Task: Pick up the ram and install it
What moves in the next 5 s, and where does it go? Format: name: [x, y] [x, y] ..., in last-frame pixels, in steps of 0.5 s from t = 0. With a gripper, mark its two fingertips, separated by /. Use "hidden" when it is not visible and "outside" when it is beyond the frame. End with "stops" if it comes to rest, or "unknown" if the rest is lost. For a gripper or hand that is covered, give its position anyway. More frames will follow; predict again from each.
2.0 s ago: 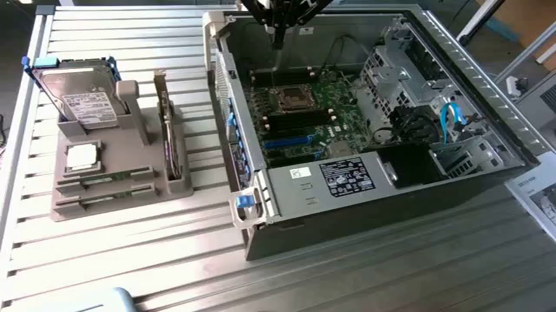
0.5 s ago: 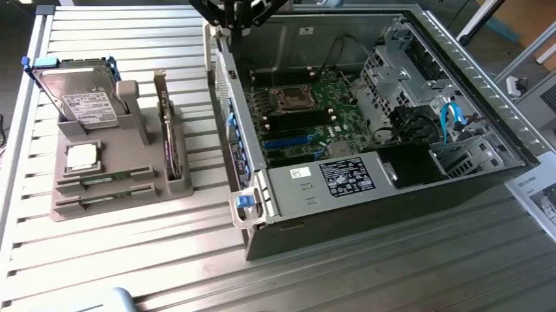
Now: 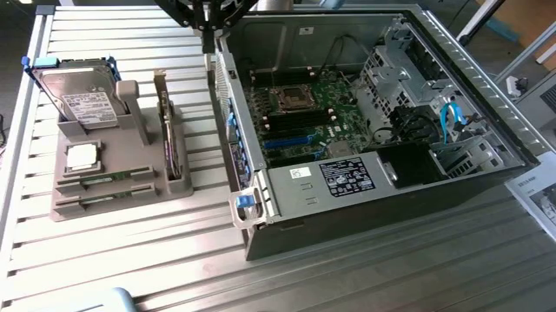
gripper: [214, 46]/[212, 46] [185, 48]/[184, 48] [160, 49]/[159, 49] [133, 51]/[131, 51] [103, 52]/[101, 52] [102, 54]/[100, 54] [102, 65]/[100, 65] [101, 77]/[99, 77] [101, 92]/[99, 92] [100, 103]/[98, 103] [100, 112]/[98, 112]

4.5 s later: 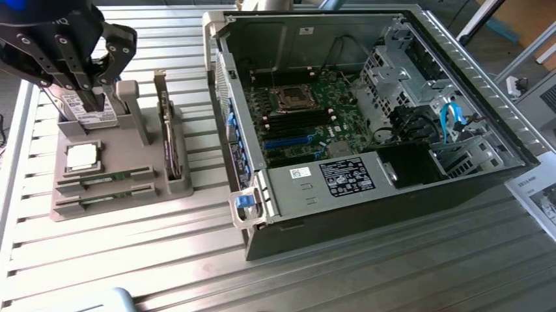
gripper: [100, 103]/[98, 103] [100, 112]/[98, 112] [100, 112]/[98, 112] [99, 112]/[97, 112] [98, 111]/[96, 112] [97, 111]/[95, 112] [96, 111]/[94, 112] [95, 111]/[93, 112] [94, 112]/[92, 113] stops

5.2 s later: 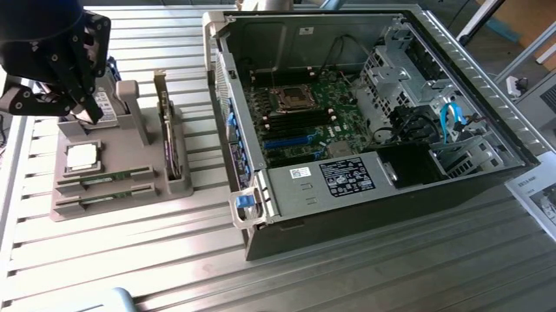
gripper: [91, 113]/[90, 115] [90, 114]/[89, 116] [89, 115]/[88, 117] [89, 116]/[88, 118] [88, 117]/[88, 119] [88, 115]/[87, 122] [87, 113]/[85, 129] [87, 123]/[85, 139] [90, 128]/[88, 144] [94, 135]/[92, 150] [96, 139]/[95, 154]

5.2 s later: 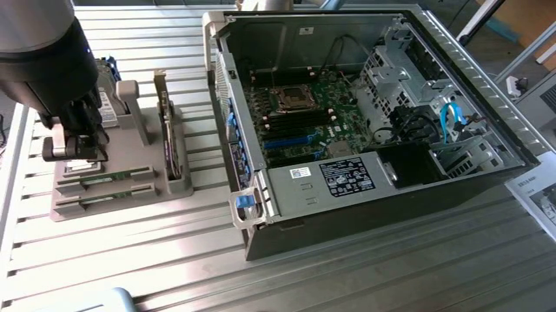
gripper: [97, 141]/[96, 156] [100, 147]/[99, 162] [103, 153]/[102, 167] [106, 158]/[106, 173] [108, 163]/[108, 177] [110, 166]/[110, 180] [112, 171]/[112, 185] [115, 176]/[115, 190] [112, 180]/[113, 194] [108, 184]/[109, 198] [107, 188]/[108, 201]

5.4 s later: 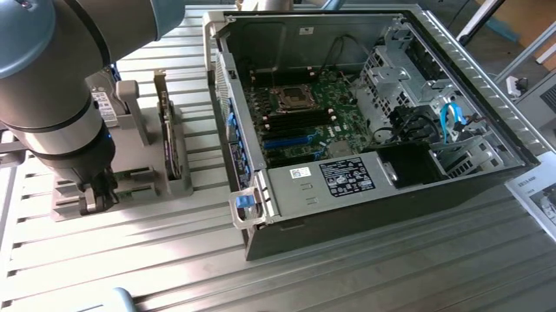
green RAM stick: [105, 198] [105, 198] [105, 198] [105, 198] [105, 197] [104, 196] [102, 193] [99, 190] [95, 185] [89, 181] [85, 177]
gripper: [107, 188]/[108, 201] [108, 194]/[108, 196] [108, 194]/[108, 196] [108, 194]/[108, 196] [108, 194]/[108, 196] [107, 193]/[107, 195] [105, 191]/[105, 194] [102, 187]/[102, 189] [98, 182]/[98, 184] [93, 177]/[93, 179] [89, 172]/[89, 174]

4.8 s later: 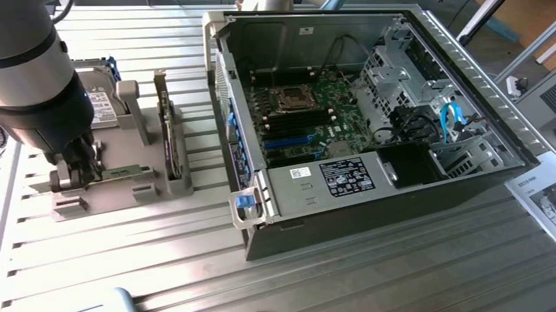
green RAM stick: [86, 179] [82, 175] [76, 168] [69, 159] [60, 151] [47, 136] [38, 122] [28, 109] [18, 96] [21, 94] [24, 92]
gripper: [90, 173]/[90, 176] [88, 170]/[88, 172] [82, 164]/[82, 166] [75, 155]/[75, 157] [69, 147]/[69, 149] [56, 131]/[56, 134] [44, 116]/[44, 119] [32, 101]/[32, 104] [23, 89]/[22, 91] [20, 86]/[20, 89] [29, 85]/[29, 88]

